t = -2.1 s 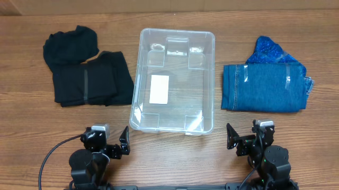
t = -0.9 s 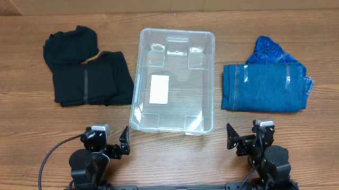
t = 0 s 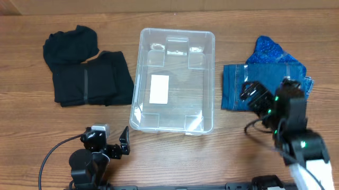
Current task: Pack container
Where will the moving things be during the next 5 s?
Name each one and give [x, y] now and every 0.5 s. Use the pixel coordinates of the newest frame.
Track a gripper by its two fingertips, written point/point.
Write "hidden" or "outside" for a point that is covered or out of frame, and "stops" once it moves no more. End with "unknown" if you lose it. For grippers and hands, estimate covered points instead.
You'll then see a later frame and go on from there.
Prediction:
folded blue jeans: [265, 88] [265, 88] [265, 88] [257, 82] [249, 72] [238, 42] [182, 60] [173, 77] [168, 86] [172, 87] [174, 86]
sparkly blue garment: [275, 63] [275, 63] [275, 63] [265, 60] [257, 58] stops
robot's right gripper: [245, 85]/[264, 102] [305, 103]/[314, 129] [293, 89]/[307, 105] [283, 88]/[284, 89] [284, 74]/[285, 76] [316, 19]/[318, 19] [199, 48]/[200, 46] [202, 56]/[205, 52] [173, 68]/[187, 46] [175, 65]/[175, 65] [159, 107]/[159, 107]

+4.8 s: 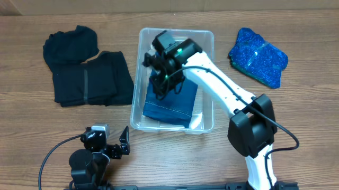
clear plastic bin: [174, 81] [179, 79] [182, 79] [185, 77] [186, 77] [186, 77] [182, 78] [178, 78] stops
folded blue jeans: [172, 87] [177, 84] [180, 83] [183, 83] [184, 82] [184, 82] [181, 83] [177, 84] stops
sparkly blue garment: [258, 58] [258, 58] [258, 58] [258, 58] [258, 58] [258, 58] [258, 58] [258, 58] [258, 58] [258, 58] [249, 55]
robot's right gripper: [156, 93]/[156, 93] [175, 107]/[175, 107] [158, 106]/[158, 106] [165, 107]/[165, 107] [209, 68]/[209, 68] [253, 91]/[253, 91] [231, 93]/[231, 93] [226, 95]/[226, 95] [300, 48]/[321, 62] [280, 57]/[294, 70] [261, 56]/[273, 66]

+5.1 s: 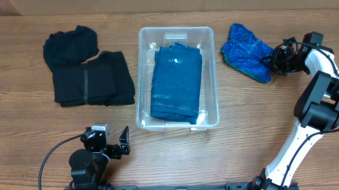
sparkly blue garment: [247, 54] [268, 17] [185, 34] [172, 59] [175, 63] stops
robot's left gripper: [101, 126]/[127, 128] [101, 126]/[127, 128] [101, 126]/[127, 128] [101, 126]/[127, 128] [101, 126]/[127, 128] [101, 126]/[127, 128] [101, 126]/[127, 128] [77, 129]/[109, 126] [40, 112]/[61, 92] [45, 102]/[63, 88] [59, 102]/[72, 90]
robot's right gripper: [262, 61]/[264, 64] [279, 13]/[280, 14] [189, 36]/[190, 36] [174, 53]/[174, 53] [211, 38]/[223, 37] [226, 94]/[227, 94] [228, 147]/[257, 132] stops

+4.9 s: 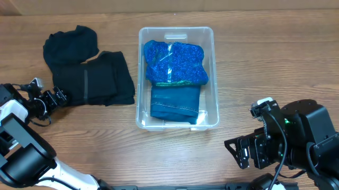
rectangular folded black garment: [85, 84] [98, 79] [77, 62] [94, 42] [159, 75] [184, 96] [179, 102] stops
small folded black garment: [114, 78] [121, 71] stops
robot's left gripper: [57, 105]/[71, 92] [86, 90]/[87, 89] [63, 63]/[64, 62] [81, 49]/[82, 49] [158, 78]/[159, 78] [183, 94]/[186, 94] [143, 104]/[171, 103] [159, 95]/[159, 95] [159, 112]/[160, 112] [134, 72]/[134, 72] [32, 81]/[51, 69]

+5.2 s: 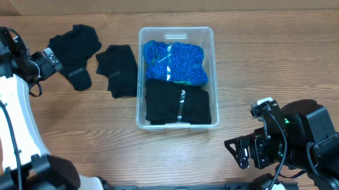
bunched black garment: [74, 54] [74, 54] [74, 54] [77, 50] [81, 44] [122, 47] [162, 74] [161, 88] [161, 85] stops
robot's left gripper: [33, 80]/[57, 62] [39, 63]/[60, 48] [49, 67]/[66, 53] [71, 54]/[71, 54] [44, 17]/[44, 17] [113, 25]/[114, 25] [157, 67]/[157, 67] [152, 67]/[152, 67] [147, 87]/[164, 73] [92, 90]/[116, 72] [71, 87]/[94, 74]

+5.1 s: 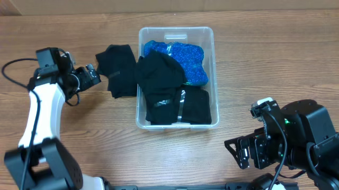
small folded black garment: [119, 70] [119, 70] [122, 70] [122, 69] [153, 68] [184, 66] [195, 70] [194, 78] stops
robot's left gripper: [76, 87]/[97, 74] [95, 86]/[112, 73] [114, 80]/[129, 70] [119, 76]/[119, 76] [97, 42]/[97, 41] [172, 60]/[173, 60] [195, 63]/[195, 63] [170, 78]/[193, 78] [122, 110]/[152, 121] [113, 118]/[144, 130] [112, 116]/[143, 129]
robot's right gripper: [228, 147]/[257, 133] [228, 147]/[257, 133] [228, 147]/[257, 133] [228, 147]/[257, 133] [228, 147]/[257, 133] [228, 147]/[257, 133] [228, 147]/[257, 133] [228, 147]/[257, 133] [228, 147]/[257, 133] [228, 147]/[257, 133] [225, 137]/[254, 123]

